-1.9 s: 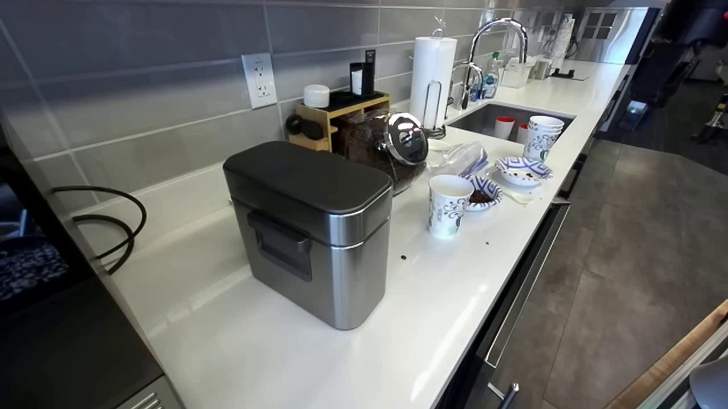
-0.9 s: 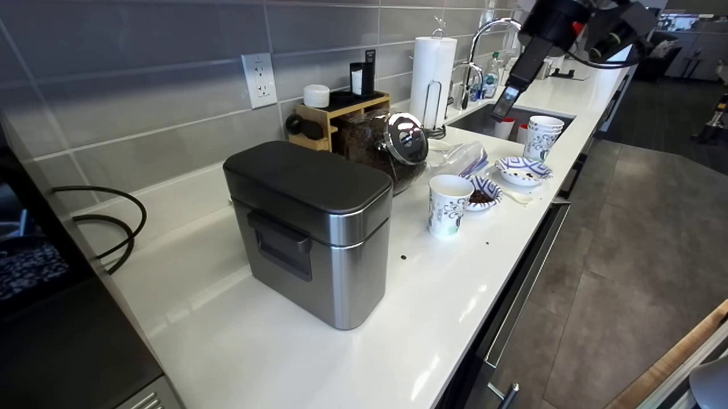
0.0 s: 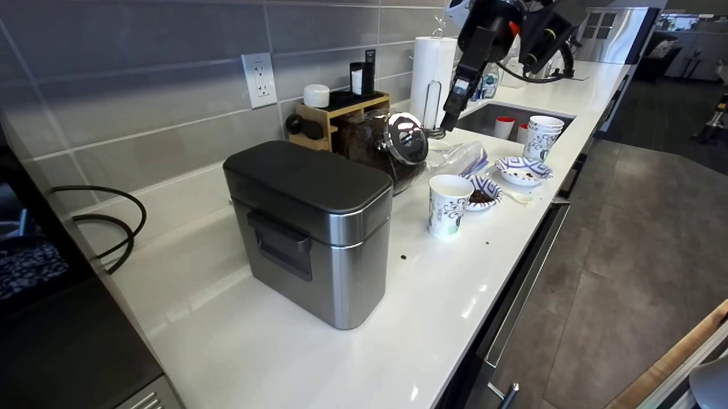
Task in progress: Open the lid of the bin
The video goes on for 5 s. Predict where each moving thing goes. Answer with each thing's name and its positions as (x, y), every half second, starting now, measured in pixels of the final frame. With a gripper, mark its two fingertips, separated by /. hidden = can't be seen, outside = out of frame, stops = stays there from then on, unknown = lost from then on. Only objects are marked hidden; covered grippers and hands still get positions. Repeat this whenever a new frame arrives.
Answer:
gripper: (446, 131)/(451, 115) (446, 131)/(451, 116) (421, 134)/(419, 110) (377, 144)/(366, 116) (349, 156)/(331, 123) (337, 159)/(313, 121) (328, 159)/(304, 118) (327, 158)/(303, 115) (328, 158)/(303, 115) (330, 155)/(306, 110) (329, 151)/(305, 103)

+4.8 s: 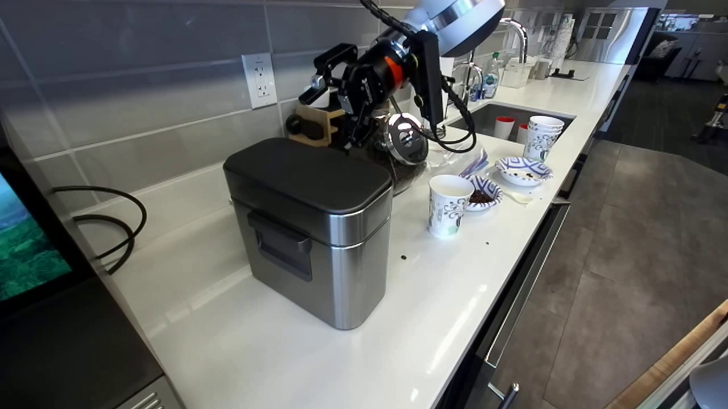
dark grey bin lid: (307, 174) (306, 169) (304, 163) (300, 155) (292, 149) (284, 148) (276, 147) (268, 149) (260, 152) stops
gripper: (329, 153)/(306, 107) (327, 146)/(304, 97) (320, 138)/(297, 83) (311, 125)/(286, 63) (295, 107)/(267, 36) (279, 108)/(248, 33) (265, 108)/(230, 32) (251, 114)/(211, 40) (245, 117)/(205, 46) (251, 106)/(213, 31) (277, 105)/(247, 34)

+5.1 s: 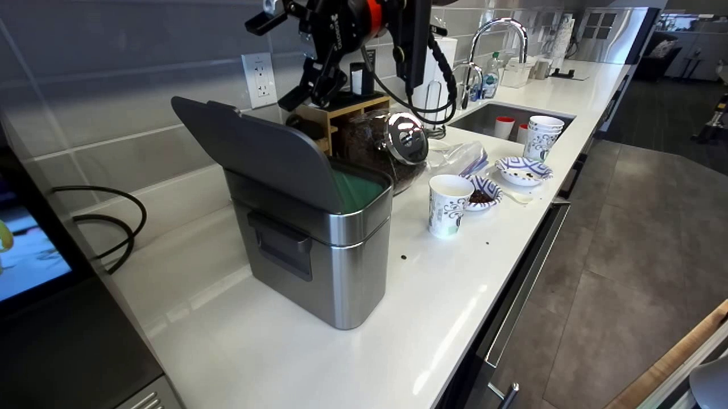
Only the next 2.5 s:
gripper: (283, 108)/(254, 38) (327, 116)/(310, 54) (376, 114)/(365, 64) (413, 100)/(402, 60) (445, 80)/(434, 54) (458, 54)/(450, 46)

